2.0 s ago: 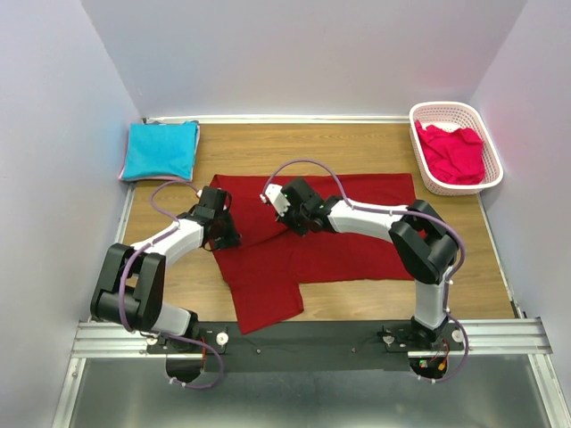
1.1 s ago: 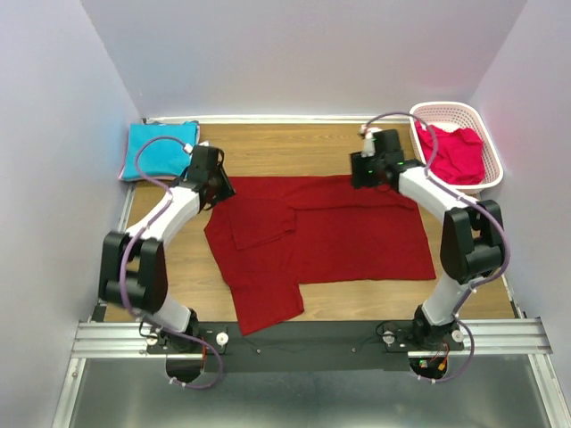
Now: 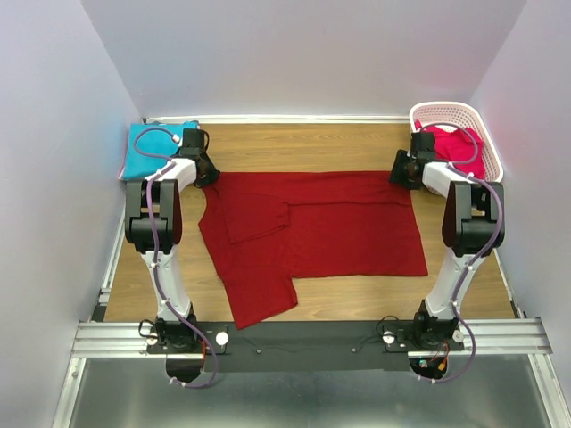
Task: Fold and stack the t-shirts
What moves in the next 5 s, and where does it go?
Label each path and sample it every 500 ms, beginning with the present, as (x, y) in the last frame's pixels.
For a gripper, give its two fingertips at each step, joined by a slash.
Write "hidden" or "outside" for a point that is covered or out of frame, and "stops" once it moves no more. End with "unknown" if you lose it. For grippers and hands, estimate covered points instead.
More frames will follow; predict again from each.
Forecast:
dark red t-shirt: (304, 237) (303, 236) (303, 235) (304, 232) (304, 232) (304, 232) (305, 223) (305, 209) stops
robot's left gripper: (212, 181)/(214, 179) (211, 180)/(213, 179) (211, 180)/(213, 179) (208, 170)/(217, 165) (226, 194)/(238, 190) (240, 203)/(250, 201) (245, 194)/(255, 192) (239, 178)/(252, 174) (209, 204)/(227, 197) (212, 240)/(224, 236) (216, 238)/(226, 234)
robot's right gripper: (391, 181)/(405, 185) (395, 188)/(397, 189) (404, 197)/(406, 198) (397, 184)/(409, 188) (383, 189)/(398, 193) (362, 197)/(378, 198) (362, 189)/(377, 190) (359, 174)/(375, 174) (376, 174)/(398, 176) (375, 208)/(397, 210) (374, 211)/(396, 214)

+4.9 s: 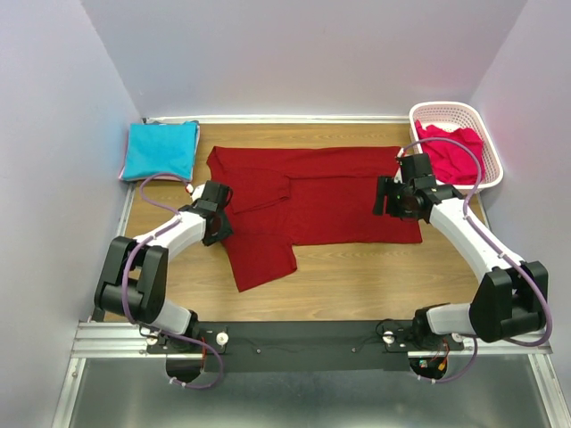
dark red t-shirt: (305, 209) (305, 209) (304, 210) (304, 210) (304, 210) (303, 208) (302, 200) (302, 197) stops
robot's left gripper: (215, 239)/(226, 235) (222, 236)/(222, 236) (222, 237)/(222, 237) (222, 237)/(222, 237) (221, 237)/(221, 237) (213, 232)/(213, 232) (211, 212)/(211, 212) (211, 209)/(211, 209) (211, 211)/(211, 211) (211, 198)/(211, 198) (211, 201)/(211, 201)
robot's right gripper: (374, 211)/(397, 213) (384, 221)/(404, 225) (410, 238)/(422, 245) (415, 238)/(426, 246) (419, 240)/(419, 240) (425, 234)/(425, 234) (421, 207)/(421, 207) (417, 197)/(417, 197) stops

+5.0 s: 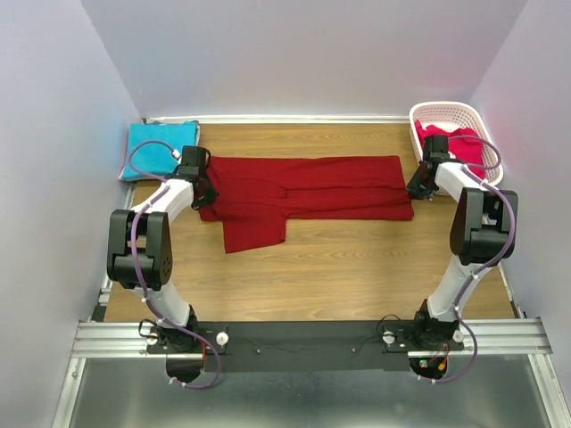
robot's left gripper: (211, 201)/(211, 201) (210, 198)/(210, 198) (207, 200)/(207, 200) (196, 200)/(210, 193) (210, 223)/(229, 216) (218, 245)/(232, 241) (229, 240)/(229, 240) (229, 211)/(229, 211) (226, 163)/(226, 163) (228, 158)/(228, 158) (227, 166)/(227, 166)
robot's right gripper: (412, 197)/(412, 197) (412, 193)/(412, 193) (410, 192)/(410, 192) (385, 178)/(401, 183) (321, 194)/(338, 195) (278, 231)/(292, 232) (276, 233)/(279, 234) (272, 213)/(272, 213) (281, 180)/(281, 180) (282, 171)/(282, 171) (283, 173)/(283, 173)

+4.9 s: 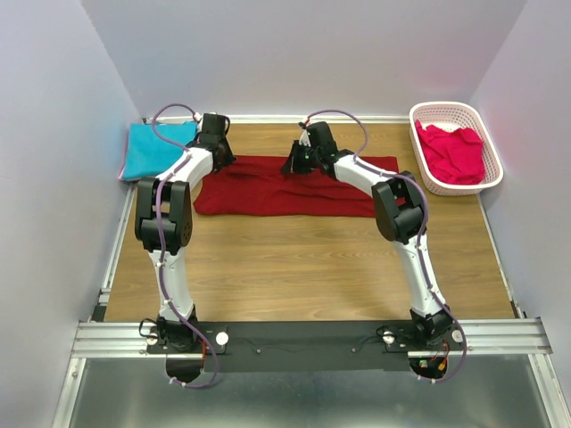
dark red t-shirt: (300, 186) (300, 186) (300, 186) (300, 186) (300, 186) (299, 186) (299, 186) (299, 186) (300, 193) (297, 199) (296, 200)
robot's left gripper: (227, 162)/(227, 162) (228, 169)/(228, 169) (226, 173)/(226, 173) (222, 183)/(230, 180) (212, 196)/(216, 195) (204, 213)/(205, 212) (203, 213)/(205, 212) (203, 213)/(205, 212) (203, 214)/(205, 213) (192, 224)/(198, 218) (204, 206)/(208, 204)
robot's right gripper: (282, 171)/(282, 171) (284, 177)/(284, 177) (282, 174)/(282, 174) (280, 180)/(288, 181) (307, 194)/(312, 193) (317, 199)/(322, 198) (338, 173)/(343, 173) (372, 186)/(376, 188) (398, 217)/(401, 220) (400, 209)/(405, 212) (373, 194)/(376, 197)

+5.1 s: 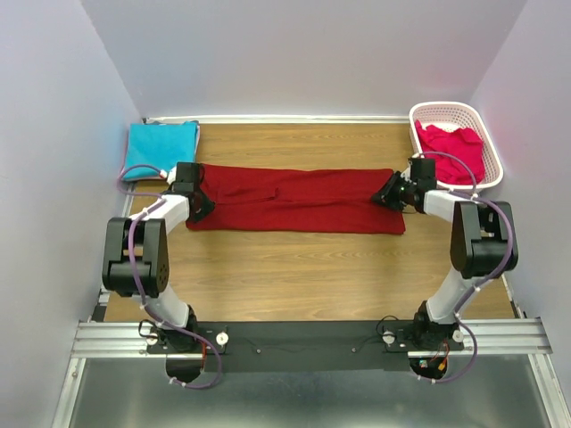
dark red t-shirt: (296, 200) (294, 200) (294, 200) (294, 200) (295, 199) (295, 199) (295, 200) (295, 214) (291, 226) stops
robot's left gripper: (206, 212)/(209, 210) (197, 214)/(204, 207) (201, 159)/(205, 156) (205, 177)/(209, 174) (206, 175)/(213, 170) (223, 148)/(235, 142) (241, 192)/(251, 188) (245, 182)/(255, 179) (250, 161)/(263, 160) (233, 128)/(251, 124) (219, 177)/(237, 172)
robot's right gripper: (372, 198)/(376, 201) (387, 192)/(391, 195) (371, 157)/(375, 160) (372, 169)/(376, 172) (382, 170)/(387, 173) (358, 169)/(368, 170) (351, 194)/(361, 194) (350, 219)/(361, 219) (313, 270)/(325, 267) (323, 258)/(337, 252) (318, 261)/(331, 253)

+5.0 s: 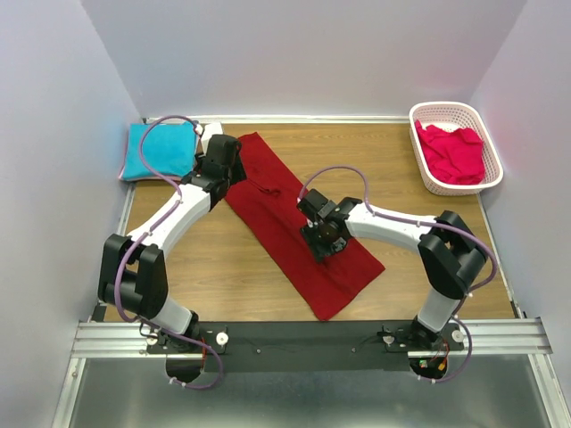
dark red t-shirt: (290, 226) (291, 226) (291, 227) (291, 225) (288, 213) (287, 211) (287, 210) (287, 210) (287, 210) (288, 215) (288, 216)
robot's left gripper: (220, 175)/(237, 170) (223, 180)/(240, 175) (250, 185)/(260, 183) (261, 177)/(269, 175) (267, 154)/(276, 154) (254, 142)/(271, 139) (262, 153)/(277, 150) (274, 150)/(282, 146) (277, 168)/(279, 167) (273, 175)/(280, 171) (259, 188)/(273, 183)
robot's right gripper: (317, 261)/(331, 254) (326, 259)/(340, 252) (325, 262)/(338, 255) (317, 268)/(328, 263) (297, 256)/(308, 252) (293, 249)/(310, 243) (325, 254)/(342, 249) (331, 255)/(348, 251) (333, 254)/(350, 250) (336, 250)/(353, 248) (340, 259)/(352, 257)

